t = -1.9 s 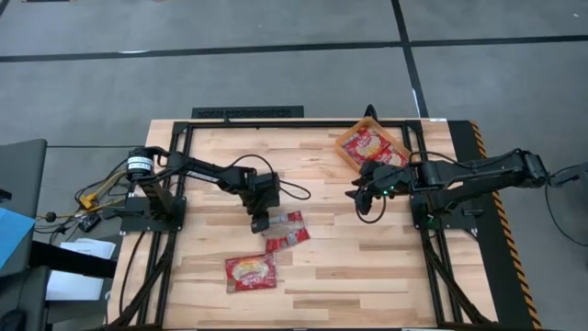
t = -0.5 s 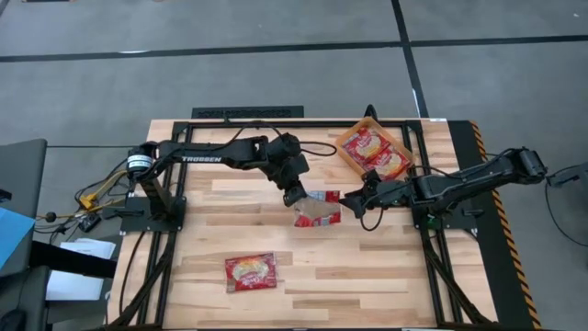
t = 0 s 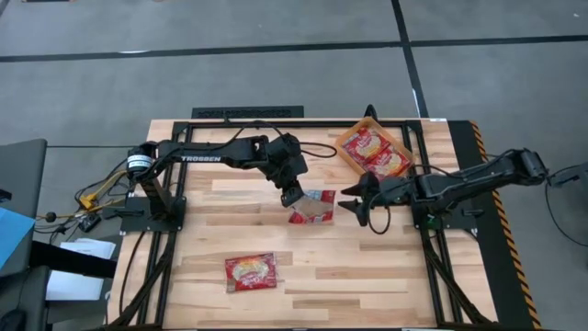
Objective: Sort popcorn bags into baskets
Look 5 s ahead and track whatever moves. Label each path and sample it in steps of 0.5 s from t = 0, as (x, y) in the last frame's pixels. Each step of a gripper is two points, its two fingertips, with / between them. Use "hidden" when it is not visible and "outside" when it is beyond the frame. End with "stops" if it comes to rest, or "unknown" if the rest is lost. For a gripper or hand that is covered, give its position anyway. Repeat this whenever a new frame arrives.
red popcorn bag: (313, 207) (313, 209) (311, 210) (316, 188) (352, 151) (362, 142) stops
robot's left gripper: (304, 193)/(304, 193) (305, 196)/(305, 196) (306, 196)/(306, 196) (304, 188)/(304, 190) (304, 174)/(305, 178) (306, 164)/(306, 167) (298, 143)/(299, 148) (297, 130)/(299, 137) (300, 129)/(302, 134) (298, 124)/(300, 129) (298, 122)/(300, 128)
robot's right gripper: (337, 203)/(341, 191) (326, 199)/(328, 185) (318, 209)/(318, 198) (321, 197)/(321, 196) (362, 148)/(362, 147) (369, 143)/(370, 141) (364, 146)/(365, 140) (367, 157)/(372, 144) (365, 159)/(372, 148) (362, 161)/(369, 151) (366, 159)/(368, 156)

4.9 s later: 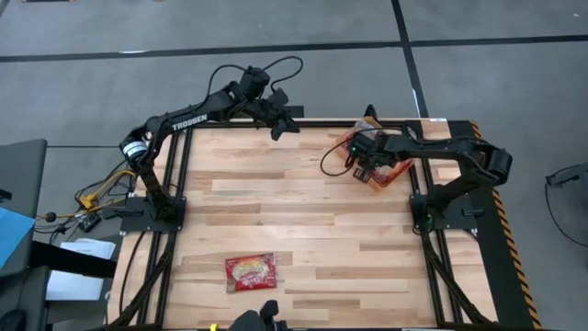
red popcorn bag: (363, 140) (365, 140) (365, 140) (365, 140) (365, 141) (357, 138) (344, 119) (332, 110) (323, 115) (318, 115) (316, 108)
robot's left gripper: (298, 123)/(300, 128) (298, 122)/(300, 127) (298, 120)/(300, 126) (296, 117)/(299, 124) (296, 117)/(299, 124) (300, 119)/(302, 127) (309, 112)/(307, 120) (313, 106)/(308, 113) (320, 119)/(314, 126) (317, 124)/(316, 125) (317, 114)/(317, 115)
robot's right gripper: (364, 162)/(368, 155) (361, 156)/(361, 155) (371, 151)/(376, 147) (369, 158)/(382, 148) (373, 158)/(374, 158) (363, 153)/(363, 153) (349, 132)/(349, 132) (343, 130)/(342, 130) (333, 137)/(333, 136) (336, 136)/(333, 130) (348, 129)/(348, 119)

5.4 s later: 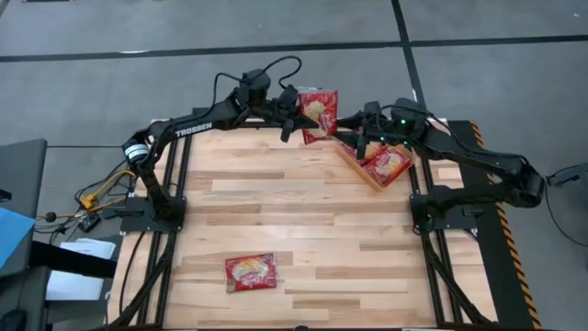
red popcorn bag: (318, 116) (319, 117) (320, 119) (321, 121) (322, 123) (339, 128) (356, 132) (367, 138) (366, 141) stops
robot's left gripper: (319, 124)/(319, 124) (319, 126)/(319, 127) (320, 126)/(320, 127) (321, 129)/(321, 130) (323, 130)/(323, 132) (310, 119)/(312, 126) (305, 115)/(307, 122) (304, 114)/(307, 121) (302, 117)/(305, 124) (287, 129)/(290, 134) (256, 169)/(256, 178)
robot's right gripper: (331, 135)/(334, 124) (342, 128)/(344, 116) (333, 128)/(337, 116) (326, 128)/(329, 118) (326, 127)/(326, 127) (342, 111)/(342, 111) (367, 125)/(368, 126) (369, 134)/(370, 136) (362, 135)/(367, 140) (362, 143)/(372, 146) (364, 151)/(375, 150)

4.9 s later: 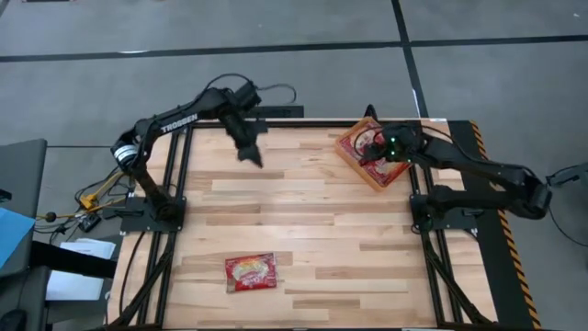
red popcorn bag: (251, 273) (251, 273) (253, 276) (256, 278) (256, 280) (272, 244) (292, 204) (301, 174) (290, 188) (291, 188) (296, 190)
robot's left gripper: (264, 157)/(265, 165) (242, 212)/(242, 225) (244, 240)/(244, 256) (244, 259)/(244, 274) (242, 268)/(242, 269) (261, 241)/(261, 241) (288, 198)/(288, 198) (303, 154)/(303, 154) (284, 169)/(284, 169) (273, 171)/(279, 184) (272, 188)/(276, 197)
robot's right gripper: (366, 150)/(377, 149) (360, 161)/(370, 158) (357, 169)/(366, 164) (356, 173)/(364, 168) (356, 172)/(364, 168) (350, 179)/(355, 175) (355, 184)/(358, 180) (341, 183)/(349, 176) (330, 194)/(337, 179) (325, 199)/(331, 186) (324, 196)/(331, 184)

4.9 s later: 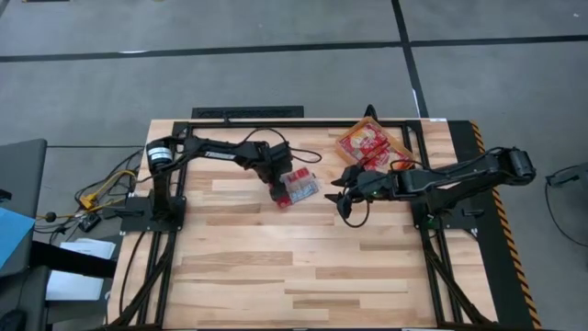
red popcorn bag: (295, 188) (299, 198) (303, 202) (307, 202) (309, 204) (318, 199) (355, 178) (386, 157) (387, 159) stops
robot's left gripper: (272, 184)/(277, 196) (278, 202)/(279, 203) (291, 202)/(291, 202) (297, 203)/(297, 203) (298, 207)/(298, 207) (303, 191)/(305, 191) (310, 161)/(311, 160) stops
robot's right gripper: (325, 196)/(331, 183) (325, 198)/(333, 186) (328, 215)/(328, 196) (323, 215)/(321, 196) (315, 209)/(313, 198) (325, 212)/(325, 211) (349, 183)/(351, 182) (378, 158)/(381, 158) (378, 161)/(385, 162) (382, 168)/(393, 168) (389, 179)/(399, 177)

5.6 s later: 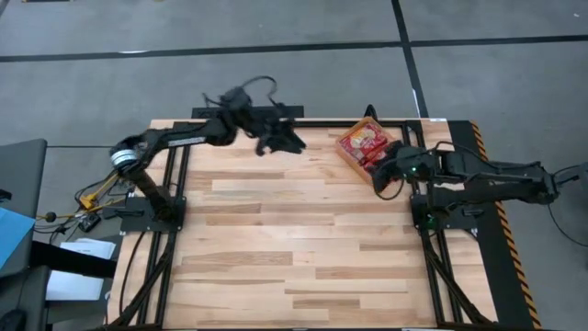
robot's left gripper: (306, 146)/(301, 149) (259, 159)/(256, 166) (237, 172)/(232, 180) (231, 187)/(224, 195) (228, 178)/(224, 185) (228, 178)/(226, 185) (229, 186)/(227, 194) stops
robot's right gripper: (366, 167)/(374, 161) (364, 163)/(365, 155) (390, 165)/(389, 158) (378, 172)/(379, 165) (386, 175)/(387, 167) (370, 182)/(372, 174) (371, 174)/(373, 167) stops

